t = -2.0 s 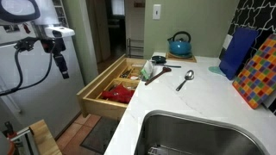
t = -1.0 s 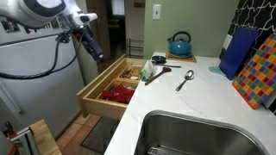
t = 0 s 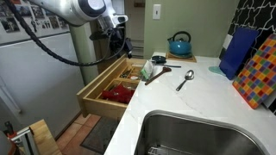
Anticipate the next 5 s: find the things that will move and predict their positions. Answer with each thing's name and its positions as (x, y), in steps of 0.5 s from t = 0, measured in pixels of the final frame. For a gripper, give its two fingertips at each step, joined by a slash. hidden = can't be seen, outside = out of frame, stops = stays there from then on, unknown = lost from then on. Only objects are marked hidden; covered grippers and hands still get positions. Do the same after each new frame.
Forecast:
gripper: (131, 58)/(120, 58) (135, 62)/(122, 61) (145, 61)/(132, 62) (151, 61)/(138, 62) (152, 64)/(142, 65) (152, 66)/(142, 66) (152, 66)/(143, 66) (151, 66)/(143, 66) (151, 67)/(143, 68) stops

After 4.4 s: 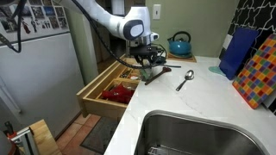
white sponge: (147, 69) (149, 69) (150, 70) (150, 70) (150, 67) (153, 60) (158, 61) (161, 76) (160, 83) (165, 87) (169, 90)
gripper: (151, 68)/(144, 68) (150, 68)/(144, 68) (149, 67)/(147, 67) (149, 67)/(148, 67) (149, 64)/(148, 64) (150, 57)/(149, 57) (161, 58)/(159, 58) (161, 73)/(159, 72) (161, 80)/(157, 79) (165, 72)/(152, 71) (157, 64)/(143, 62)

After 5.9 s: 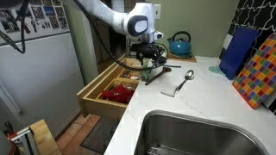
gripper: (156, 67)/(143, 66) (157, 68)/(144, 67) (159, 68)/(146, 68) (164, 68)/(151, 68) (164, 67)/(151, 68) (161, 63)/(148, 64) (154, 64)/(142, 63) (154, 66)/(143, 65) (155, 67)/(145, 66) (154, 68)/(146, 67) (153, 68)/(147, 67)

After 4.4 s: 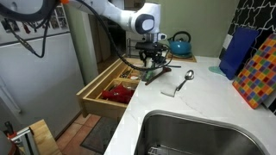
green sponge: (150, 72) (149, 72) (149, 71) (148, 71) (148, 67) (151, 60) (160, 55) (174, 65) (175, 79) (175, 86) (176, 88)
gripper: (154, 68)/(146, 66) (153, 68)/(147, 67) (152, 68)/(147, 67) (151, 70)/(146, 69) (149, 69)/(148, 69) (153, 52)/(151, 52) (159, 50)/(157, 50) (176, 64)/(175, 65) (175, 77)/(173, 77) (175, 81)/(170, 81) (172, 67)/(160, 68)

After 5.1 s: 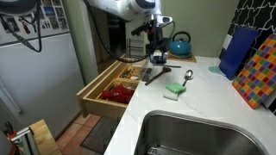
gripper: (165, 61)/(154, 63) (148, 52)/(140, 55) (137, 57)/(130, 57) (121, 69)/(116, 64) (116, 82)/(111, 76) (118, 84)/(112, 79) (119, 92)/(115, 88) (123, 94)/(120, 91) (124, 95)/(122, 94) (125, 96)/(124, 95) (126, 97)/(123, 95)

